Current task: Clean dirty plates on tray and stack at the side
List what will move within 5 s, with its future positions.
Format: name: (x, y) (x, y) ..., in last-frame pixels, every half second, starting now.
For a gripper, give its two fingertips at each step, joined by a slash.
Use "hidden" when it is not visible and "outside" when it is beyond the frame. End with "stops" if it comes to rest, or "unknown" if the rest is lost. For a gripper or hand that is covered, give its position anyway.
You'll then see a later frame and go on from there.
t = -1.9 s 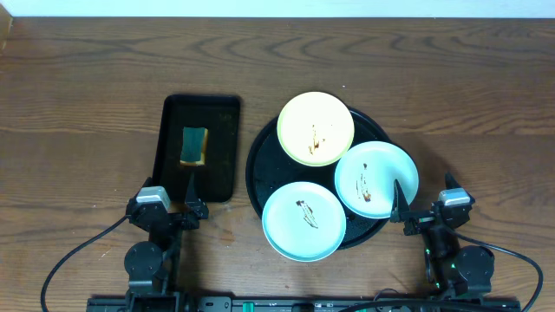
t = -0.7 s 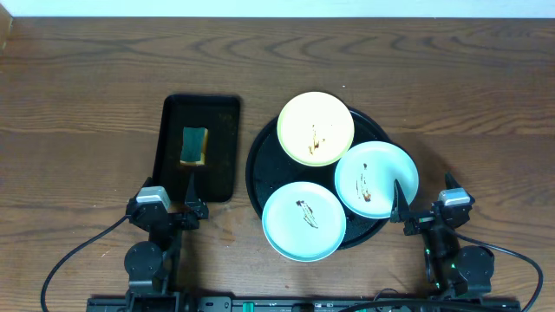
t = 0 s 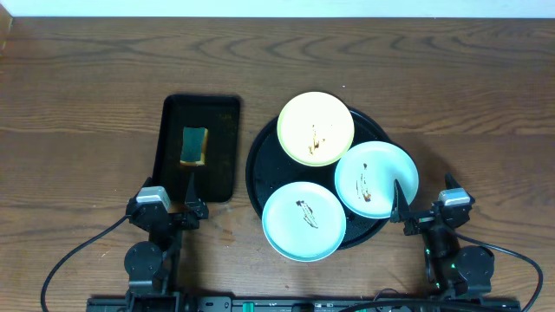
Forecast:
robot's left gripper: (151, 180)/(192, 176) (151, 182)/(192, 177) (148, 179)/(190, 172) (148, 175)/(191, 168) (152, 145)/(193, 138) (171, 136)/(204, 135) (179, 149)/(207, 149) (184, 149)/(203, 149) (182, 145)/(201, 144) (186, 143)/(206, 144) (189, 144)/(204, 144)
robot's right gripper: (396, 181)/(443, 174) (397, 180)/(444, 174) (402, 183)/(448, 183) (404, 161)/(451, 162) (398, 159)/(444, 159) stops

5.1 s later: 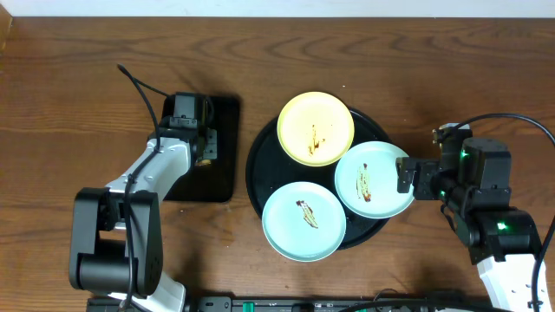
green and yellow sponge: (199, 146) (200, 146) (202, 146) (209, 163) (209, 163) (209, 163) (204, 148) (199, 129) (190, 115) (192, 121) (205, 155)
robot's left gripper: (190, 144)/(203, 144) (194, 148)/(201, 148) (197, 145)/(199, 145) (206, 161)/(208, 161) (206, 162)/(208, 161) (206, 161)/(208, 161) (207, 161)/(208, 161) (202, 135)/(203, 135) (183, 109)/(185, 109) (185, 117)/(187, 117) (201, 152)/(203, 152)
robot's right gripper: (398, 161)/(444, 161) (398, 161)/(444, 161) (411, 163)/(459, 168) (413, 174)/(445, 181) (407, 181)/(420, 185) (409, 184)/(413, 185) (410, 181)/(410, 181) stops

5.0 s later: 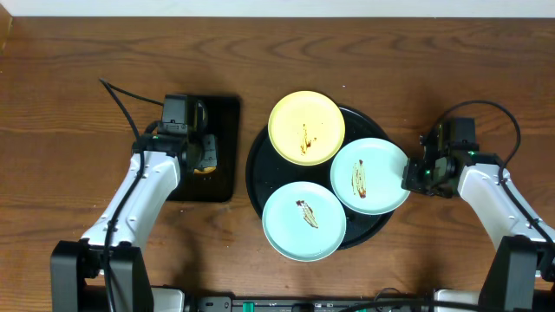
green and yellow sponge: (205, 155) (238, 156) (322, 141) (334, 151) (345, 161) (353, 170) (343, 175) (326, 159) (267, 141) (241, 141) (236, 142)
light blue plate: (370, 176) (370, 176) (370, 176) (371, 174) (371, 173) (371, 173) (369, 181) (369, 179) (368, 178) (365, 176) (384, 154)
robot's left gripper: (201, 152)/(203, 152) (239, 153)/(240, 153) (321, 141)/(323, 141) (364, 176)/(365, 177) (371, 188)/(373, 189) (345, 159)/(347, 159) (340, 175)/(341, 176) (320, 159)/(322, 159) (251, 133)/(253, 133) (230, 136)/(232, 136) (229, 138)/(231, 138)
robot's right gripper: (410, 181)/(410, 181) (410, 181)/(410, 181) (409, 181)/(409, 181) (409, 181)/(409, 181) (409, 181)/(409, 181) (408, 183)/(408, 183) (408, 184)/(408, 184) (406, 183)/(411, 185) (400, 179)/(409, 181) (401, 179)/(401, 179) (429, 150)/(429, 150)

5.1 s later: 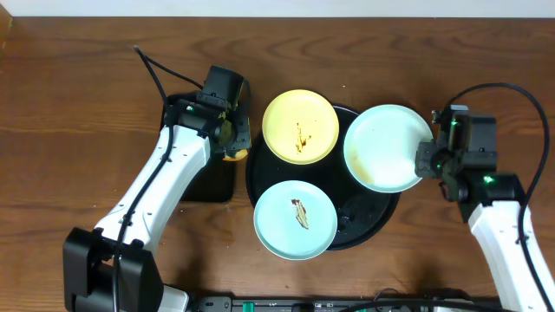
green and yellow sponge: (236, 142) (236, 142) (236, 142) (236, 143) (236, 143) (236, 143) (236, 143) (236, 142) (237, 141) (252, 131) (283, 138)
yellow plate: (300, 127) (300, 127) (300, 127) (300, 127) (300, 127) (300, 127) (300, 127) (300, 127) (300, 127) (303, 127) (304, 143)
light blue plate: (388, 148) (380, 154) (382, 146) (422, 148) (462, 151) (477, 152) (474, 155) stops
light blue plate: (296, 220) (296, 220) (296, 220) (296, 220) (296, 220) (296, 220) (296, 220) (296, 220) (296, 220) (296, 220) (308, 225)
robot's left gripper: (229, 138)/(231, 138) (229, 138)/(231, 138) (229, 138)/(231, 138) (229, 139)/(231, 139) (229, 139)/(231, 139) (229, 140)/(231, 140) (229, 139)/(231, 139) (230, 137)/(231, 137) (230, 136)/(232, 136) (243, 129)/(245, 129) (281, 133)/(283, 133)
robot's right gripper: (430, 148)/(430, 148) (411, 143)/(411, 143) (411, 135)/(411, 135) (439, 134)/(439, 134) (508, 167)/(508, 167) (516, 175)/(516, 175) (493, 152)/(507, 165) (384, 130)/(399, 130) (349, 104)/(366, 100) (337, 128)/(343, 128) (338, 145)/(338, 145)

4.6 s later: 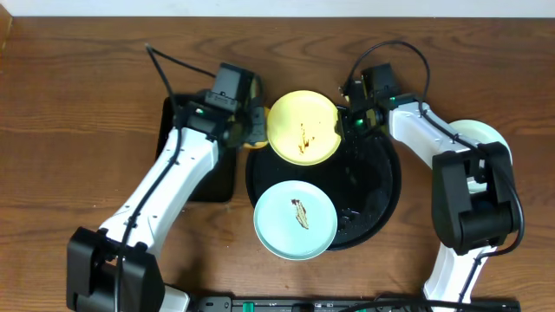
green and yellow sponge: (256, 128) (290, 141) (306, 155) (310, 163) (288, 151) (300, 161) (287, 153) (256, 143) (227, 139) (215, 138) (215, 138)
yellow plate: (304, 127) (304, 147) (304, 151) (304, 151) (304, 152) (305, 156) (303, 154) (308, 148) (318, 139) (327, 131) (337, 123)
light blue plate: (296, 220) (312, 226) (315, 227) (315, 227) (317, 228) (322, 231) stops
robot's left gripper: (253, 125)/(254, 125) (288, 136)/(289, 136) (313, 158)/(314, 159) (311, 160)/(313, 160) (279, 147)/(280, 147) (309, 166)/(311, 167) (277, 146)/(279, 146) (255, 130)/(257, 130) (215, 136)/(217, 136) (209, 136)/(211, 136) (209, 136)/(211, 136)
robot's right gripper: (336, 130)/(340, 129) (338, 145)/(338, 145) (338, 145)/(338, 145) (339, 146)/(339, 146) (339, 146)/(339, 146) (340, 148)/(340, 148) (339, 148)/(340, 148) (340, 146)/(340, 146) (348, 139)/(348, 139) (382, 107)/(382, 107) (368, 104)/(368, 104)

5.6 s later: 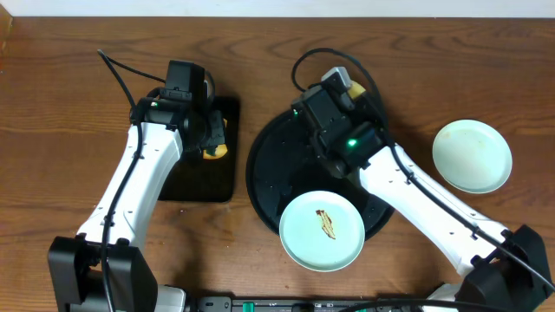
green and yellow sponge: (215, 139) (215, 139) (215, 139) (215, 139) (215, 139) (215, 140) (220, 140) (224, 140) (235, 143) (271, 158) (306, 174)
yellow plate: (349, 114) (400, 119) (481, 130) (475, 152) stops
light blue plate: (322, 231) (322, 231) (322, 231) (322, 231) (322, 231) (322, 231) (320, 212) (317, 194) (316, 180) (316, 183) (316, 186)
robot's left gripper: (209, 137)/(211, 137) (209, 137)/(211, 137) (209, 137)/(211, 137) (209, 137)/(211, 137) (209, 138)/(211, 137) (209, 138)/(211, 138) (209, 138)/(211, 138) (209, 138)/(211, 138) (235, 138)/(237, 138) (292, 159)/(294, 159) (325, 177)/(326, 177)
robot's right gripper: (374, 101)/(374, 101) (450, 110)/(450, 110) (529, 142)/(529, 142) (510, 139)/(529, 150) (401, 164)/(417, 169) (359, 213)/(373, 215) (353, 221)/(364, 222) (350, 195)/(350, 195) (350, 180)/(350, 180) (351, 182)/(351, 182) (353, 185)/(353, 185)

